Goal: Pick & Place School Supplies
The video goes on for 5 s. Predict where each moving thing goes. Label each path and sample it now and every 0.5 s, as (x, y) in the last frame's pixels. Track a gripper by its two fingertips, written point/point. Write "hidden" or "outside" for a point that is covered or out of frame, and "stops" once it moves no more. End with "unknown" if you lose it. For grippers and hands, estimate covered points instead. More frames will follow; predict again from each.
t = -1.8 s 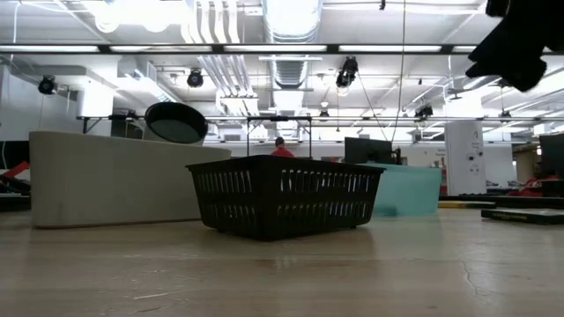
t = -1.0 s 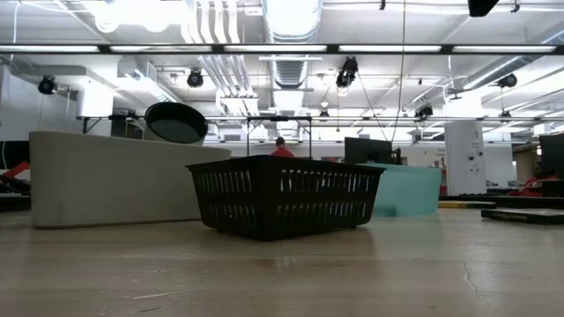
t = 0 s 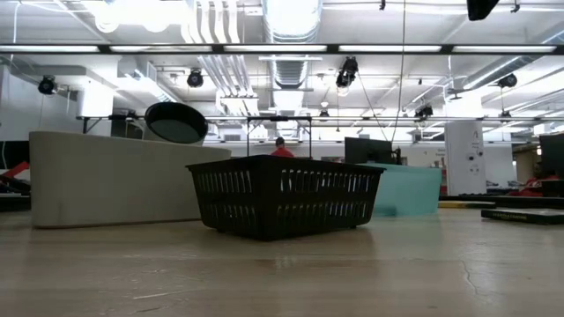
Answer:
right gripper: outside outside outside outside outside (479, 13)/(485, 8) (518, 50)/(529, 47) (537, 86)/(550, 84) (533, 128)/(543, 124) (542, 169)/(550, 166) (534, 204)/(543, 201)

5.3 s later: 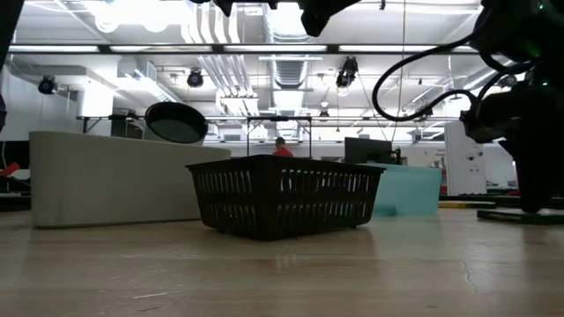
Crayola crayon box: (526, 216) (533, 217) (539, 217) (545, 219) (548, 220) (548, 220) (547, 221) stops
right gripper: (528, 210)/(537, 209) (537, 210)/(546, 209) (546, 210)/(555, 209) (557, 211)/(561, 209) (562, 211)/(562, 210) (559, 211)/(562, 210) (556, 212)/(562, 211) (554, 215)/(562, 213) (555, 217)/(562, 215) (554, 217)/(562, 215) outside

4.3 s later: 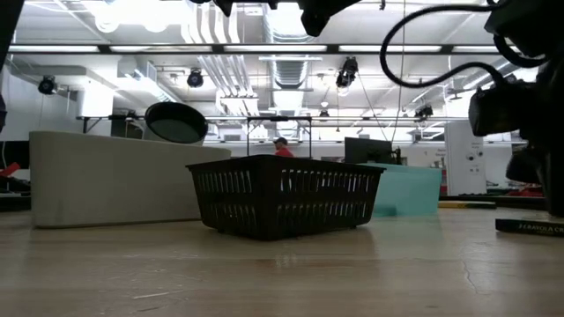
left gripper: outside outside outside outside outside outside outside outside (517, 66)/(535, 32) (515, 39)/(532, 12) outside

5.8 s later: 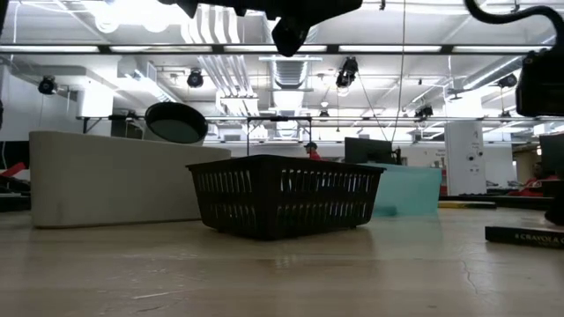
Crayola crayon box: (545, 235) (513, 248) (473, 258) (447, 263) (428, 250) (425, 247) (425, 247) (425, 247) (476, 278) (479, 306) (482, 297)
right gripper: (549, 219)/(560, 222) (505, 228)/(517, 232) (451, 232)/(464, 236) (425, 234)/(437, 239) (426, 150)/(437, 155) (445, 128)/(453, 134) (453, 148)/(463, 155) (415, 217)/(425, 225) (462, 240)/(479, 247) (493, 270)/(523, 282) (484, 235)/(509, 245)

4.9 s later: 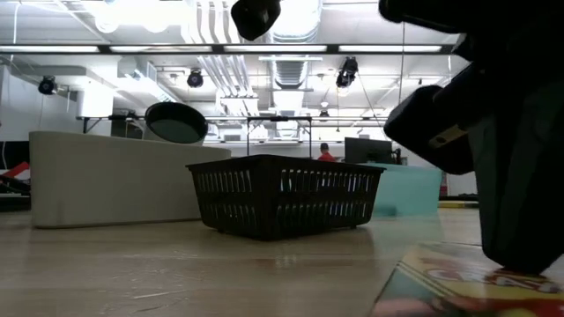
Crayola crayon box: (492, 301) (444, 282) stops
left gripper: outside outside outside outside (253, 27)/(278, 0) (247, 51)/(284, 2) (256, 100)/(299, 10) (290, 109)/(338, 20) (322, 143)/(376, 55) (331, 182)/(385, 108) (311, 227)/(370, 161)
right gripper: (498, 261)/(527, 271) (427, 132)/(439, 139) (471, 1)/(480, 6) outside outside outside outside (521, 180)/(541, 90) (520, 179)/(540, 89) (519, 180)/(540, 90) (519, 185)/(539, 91)

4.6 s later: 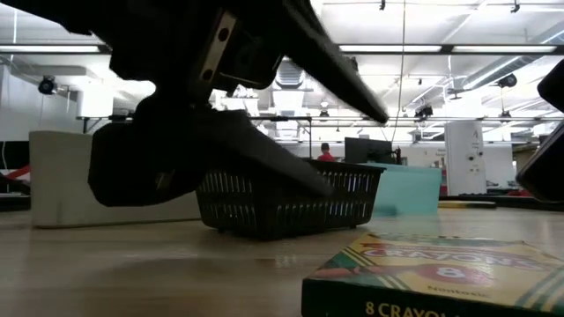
black plastic basket: (285, 197) (285, 197) (285, 197) (287, 197) (297, 196) (297, 196) (297, 196) (297, 196) (298, 196) (302, 196) (303, 196)
left gripper: (331, 190)/(386, 119) (306, 236)/(366, 172) (310, 240)/(367, 178) (348, 199)/(393, 130) (405, 112)/(422, 0) (326, 186)/(376, 0) (422, 99)/(452, 10) (460, 24)/(478, 0) (424, 77)/(455, 0) (436, 66)/(467, 0) (419, 97)/(456, 4)
right gripper: (518, 180)/(539, 90) (520, 186)/(539, 91) (514, 190)/(537, 94) (502, 207)/(529, 105) (516, 219)/(532, 109) (527, 234)/(535, 117) (529, 242)/(539, 126) (528, 242)/(538, 125) stops

